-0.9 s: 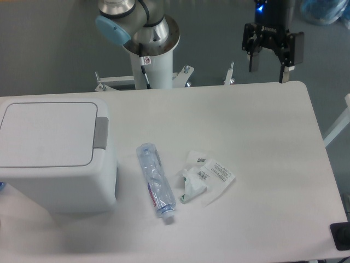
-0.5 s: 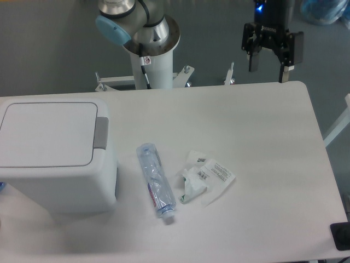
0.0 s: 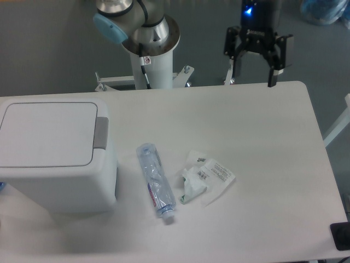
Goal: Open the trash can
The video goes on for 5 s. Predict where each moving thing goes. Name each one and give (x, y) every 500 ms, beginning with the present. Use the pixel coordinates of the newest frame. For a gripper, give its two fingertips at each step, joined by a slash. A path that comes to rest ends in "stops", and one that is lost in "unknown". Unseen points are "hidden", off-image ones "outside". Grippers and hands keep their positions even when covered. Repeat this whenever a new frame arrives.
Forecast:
gripper: (271, 85)/(237, 77) (242, 92)/(205, 83) (198, 106)/(156, 99) (171, 117)/(129, 108) (151, 131)/(109, 122) (150, 139)/(109, 130) (145, 141)/(105, 132) (145, 143)/(104, 135) stops

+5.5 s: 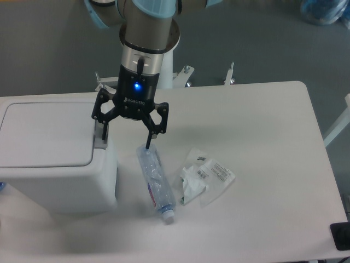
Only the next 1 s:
white trash can lid: (48, 134) (5, 119) (5, 122)

